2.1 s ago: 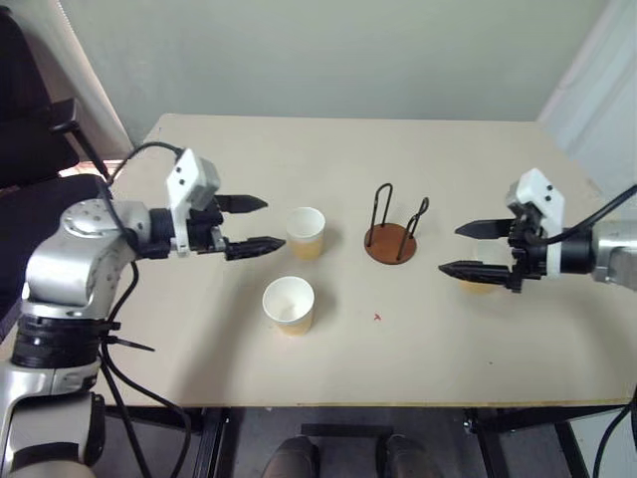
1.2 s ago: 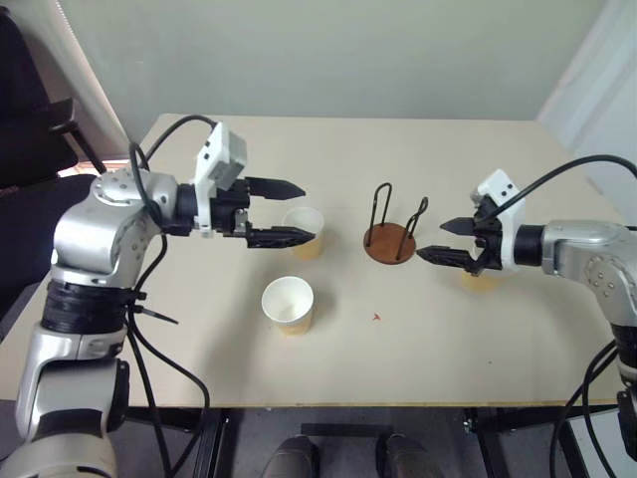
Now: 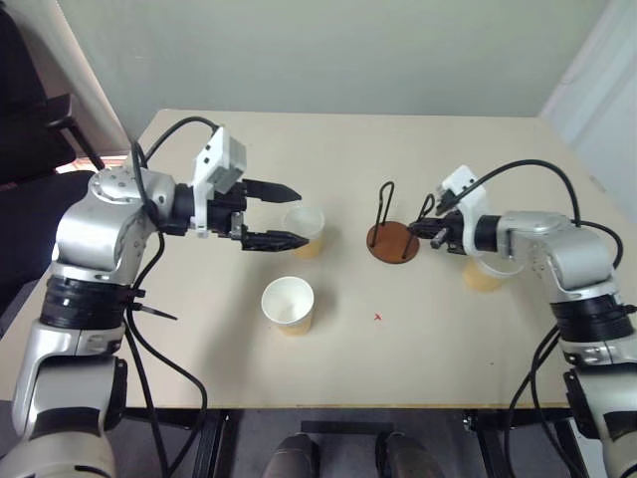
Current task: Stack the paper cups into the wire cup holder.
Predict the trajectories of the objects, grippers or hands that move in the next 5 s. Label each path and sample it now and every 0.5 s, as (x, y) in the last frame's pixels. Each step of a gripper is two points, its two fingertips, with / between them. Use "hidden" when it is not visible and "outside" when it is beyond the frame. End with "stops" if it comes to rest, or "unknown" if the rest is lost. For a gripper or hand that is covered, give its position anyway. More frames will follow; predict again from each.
wire cup holder with wooden base: (397, 227) (390, 256) (389, 301) stops
yellow and white paper cup: (306, 232) (306, 232) (306, 232) (306, 232) (306, 232) (306, 232) (306, 232) (313, 228) (325, 220) (337, 213) (395, 224)
left gripper: (302, 197)/(309, 241) (313, 225)/(313, 273) (329, 252)/(320, 303) (329, 245)/(324, 296) (307, 199)/(311, 247) (301, 189)/(298, 234) (295, 208)/(284, 246) (302, 214)/(291, 244) (315, 215)/(308, 236) (327, 217)/(324, 229) (378, 224)/(376, 239)
right gripper: (410, 225)/(407, 230) (408, 251)/(405, 256) (412, 296)/(409, 307) (432, 298)/(429, 330) (465, 259)/(460, 292) (455, 220)/(450, 255) (448, 222)/(445, 257) (453, 227)/(451, 263) (461, 233)/(458, 269) (468, 238)/(466, 275) (484, 237)/(480, 276)

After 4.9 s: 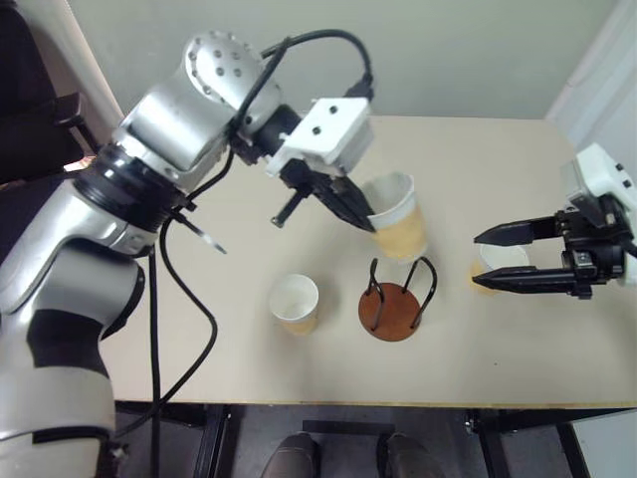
wire cup holder with wooden base: (391, 302) (391, 302) (395, 303) (390, 299) (387, 297) (386, 296) (384, 295) stops
yellow and white paper cup: (394, 217) (400, 254) (403, 253) (395, 258) (391, 268) (390, 284) (388, 287) (387, 287) stops
yellow and white paper cup: (499, 265) (499, 265) (499, 265) (499, 265) (499, 265) (499, 265) (499, 265) (499, 265) (500, 266) (488, 254) (425, 208)
left gripper: (376, 217)/(375, 232) (384, 252)/(381, 265) (386, 250)/(382, 263) (379, 257)/(375, 269) (390, 235)/(375, 261) (413, 196)/(379, 245) (376, 158)/(357, 215) (338, 160)/(330, 216) (331, 177)/(324, 231) (329, 197)/(322, 251) (327, 214)/(318, 269)
right gripper: (474, 240)/(472, 279) (526, 224)/(515, 264) (527, 235)/(516, 278) (520, 238)/(511, 282) (518, 235)/(509, 278) (514, 232)/(505, 275) (517, 228)/(507, 275) (498, 254)/(494, 301) (497, 268)/(491, 299) (491, 259)/(483, 272) (436, 218)/(427, 237)

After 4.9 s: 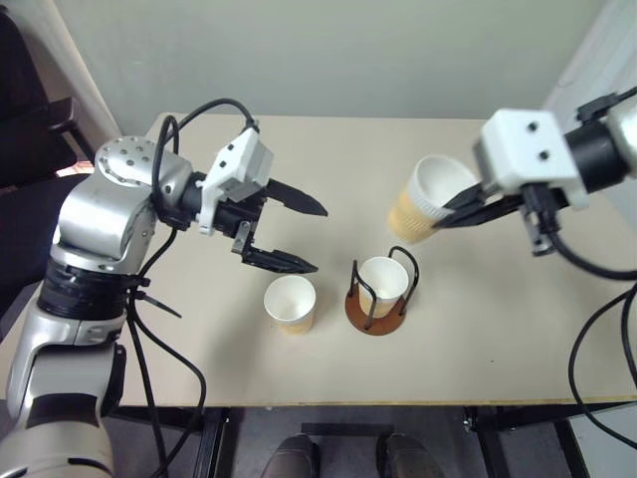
yellow and white paper cup: (430, 197) (403, 250) (394, 264) (386, 278) (383, 282) stops
yellow and white paper cup: (289, 305) (289, 305) (289, 305) (289, 305) (289, 305) (289, 305) (289, 305) (293, 298) (293, 294) (334, 233) (376, 222)
left gripper: (327, 214)/(318, 269) (326, 214)/(317, 269) (321, 218)/(311, 273) (316, 222)/(306, 276) (282, 255)/(263, 311) (269, 305)/(236, 358) (274, 309)/(239, 360) (283, 309)/(265, 335) (288, 311)/(285, 317) (333, 238)/(331, 247) (375, 222)/(374, 233)
right gripper: (442, 207)/(432, 227) (412, 260)/(407, 276) (407, 237)/(406, 269) (401, 214)/(405, 261) (415, 201)/(417, 254) (409, 201)/(411, 255) (410, 202)/(413, 258) (421, 205)/(422, 263) (429, 209)/(430, 268) (446, 223)/(448, 282) (459, 227)/(459, 287)

